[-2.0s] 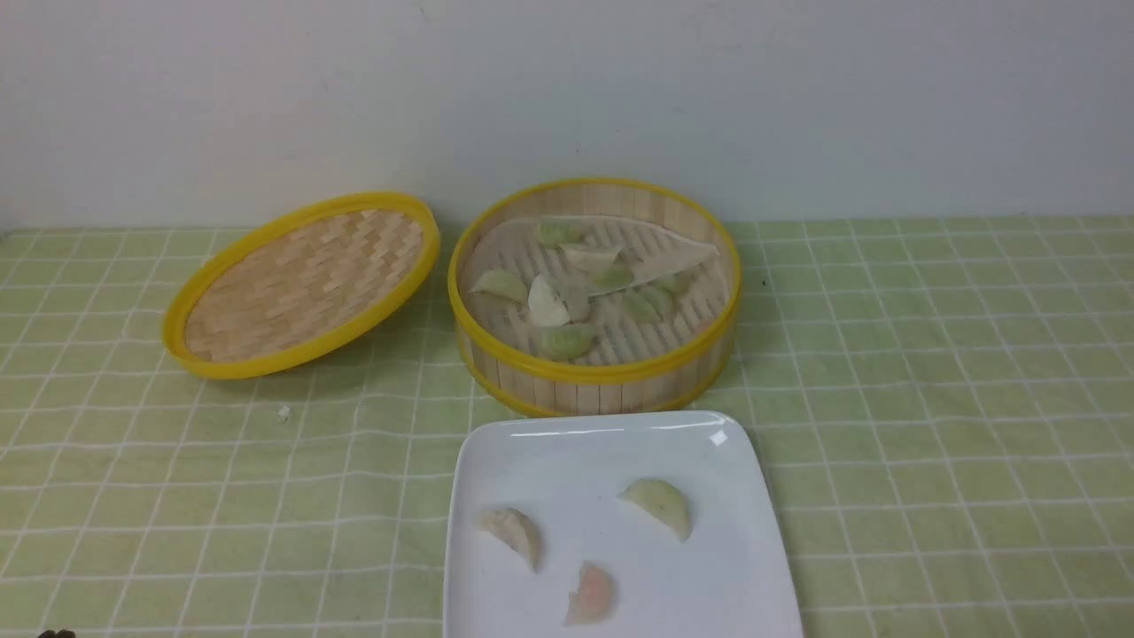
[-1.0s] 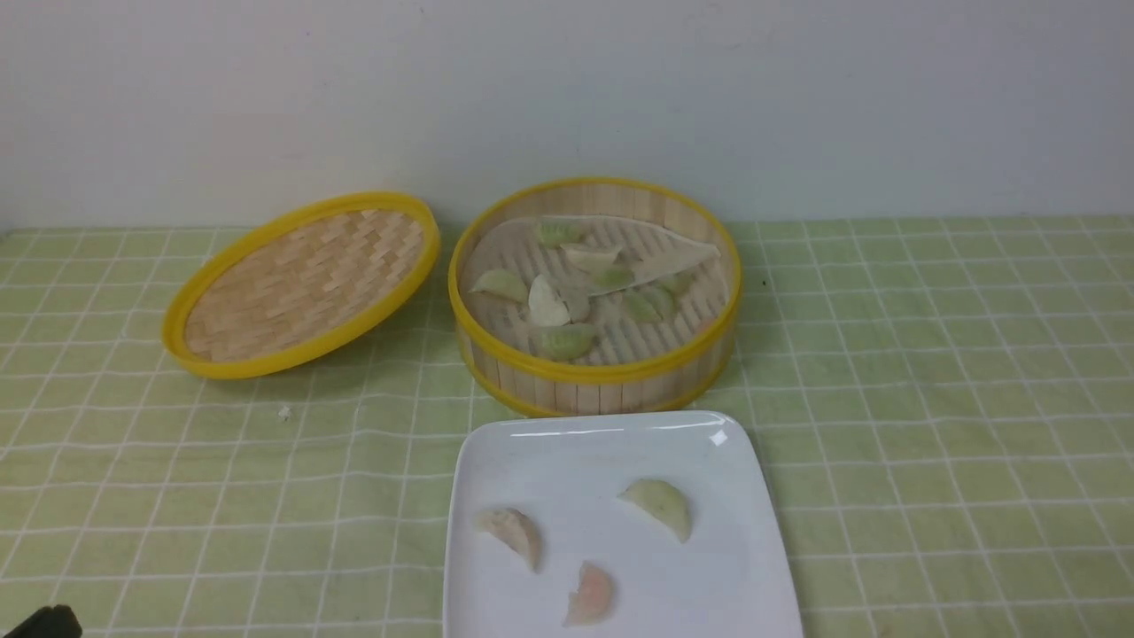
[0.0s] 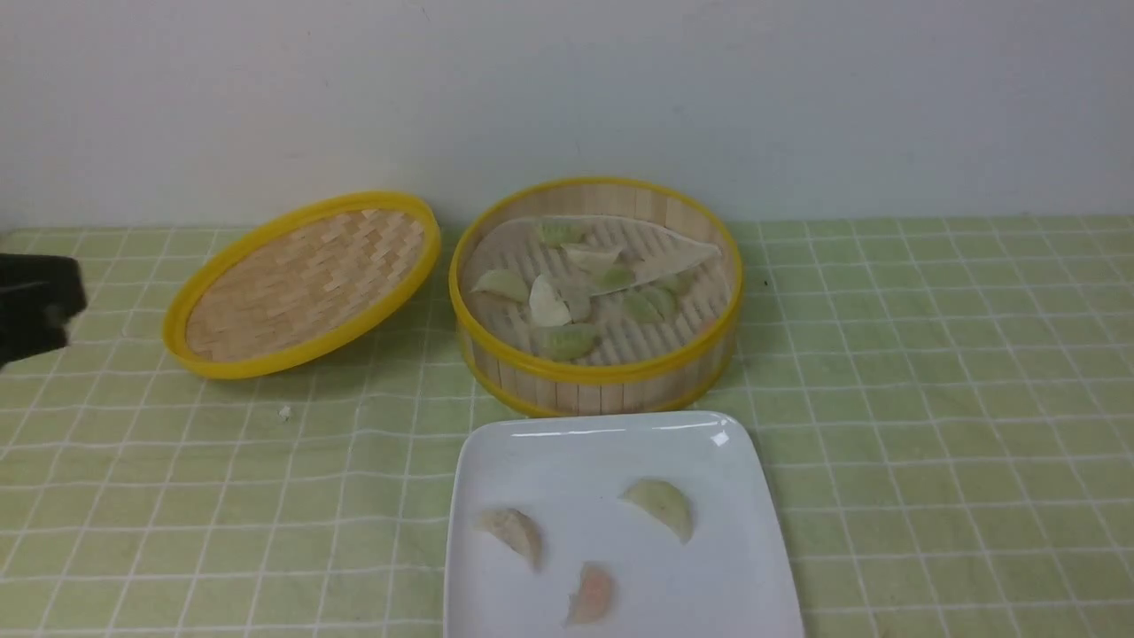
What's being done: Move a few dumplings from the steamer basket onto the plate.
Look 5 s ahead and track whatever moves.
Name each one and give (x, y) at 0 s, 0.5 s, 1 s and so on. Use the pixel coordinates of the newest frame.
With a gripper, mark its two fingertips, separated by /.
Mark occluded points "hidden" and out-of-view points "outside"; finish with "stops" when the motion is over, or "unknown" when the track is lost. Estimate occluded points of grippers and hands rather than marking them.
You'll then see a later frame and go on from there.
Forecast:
pale green dumpling: (501, 284) (501, 284) (501, 284) hidden hidden hidden hidden (573, 485) stops
robot's left gripper: (68, 285)/(68, 285) (353, 251)/(353, 251) (486, 205)/(501, 217) (487, 252)/(520, 287) (494, 277)/(506, 291) (456, 194)/(477, 208) (565, 387)/(584, 398) (547, 434)/(588, 464) (482, 387)/(482, 387) (314, 460)/(314, 460) (187, 424)/(187, 424)
robot's right gripper: outside outside (1082, 488)/(1082, 488) (1075, 481)/(1075, 481) (1075, 483)/(1075, 483) (1069, 486)/(1069, 486) (1065, 486)/(1065, 486) (1046, 442)/(1046, 442) (849, 261)/(849, 261) (674, 268)/(701, 259) (653, 292)/(688, 283)

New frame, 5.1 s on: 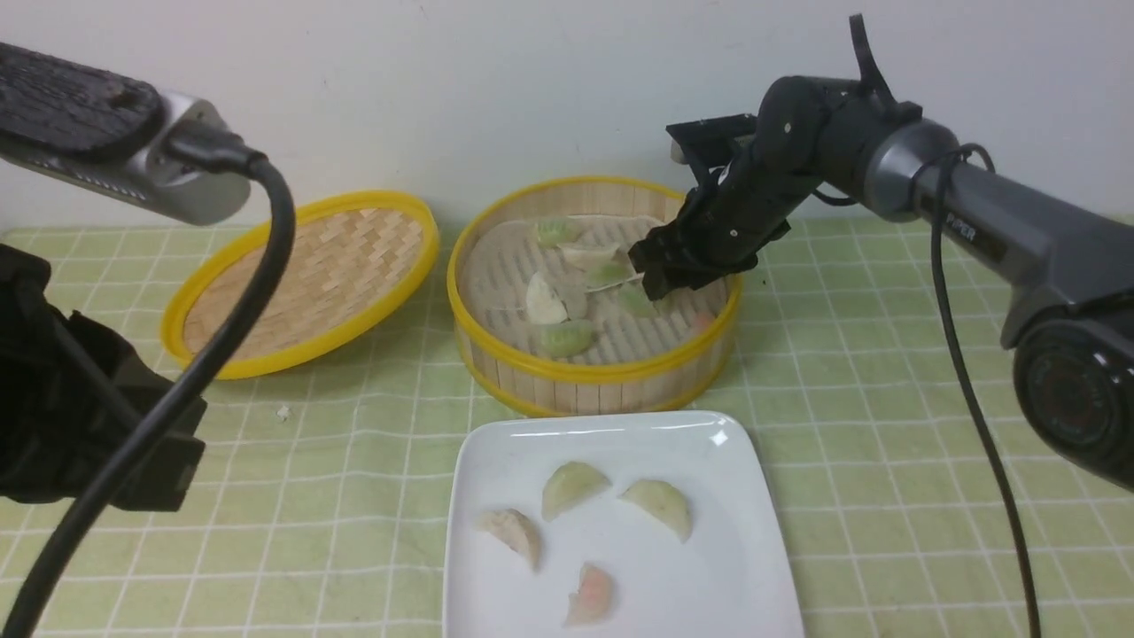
pale green dumpling: (657, 301) hidden hidden hidden (677, 484) stops
robot's left gripper: (180, 420)/(180, 420) (164, 409)/(164, 409) (162, 407)/(162, 407) (155, 403)/(155, 403) (155, 403)/(155, 403) (156, 402)/(156, 402) (205, 338)/(205, 338) (165, 350)/(165, 350) outside outside (50, 586)/(50, 586)
robot's right gripper: (652, 293)/(687, 284) (664, 313)/(687, 308) (673, 281)/(687, 278) (722, 455)/(738, 450) (681, 460)/(730, 442) (869, 151)/(869, 151) outside outside stops

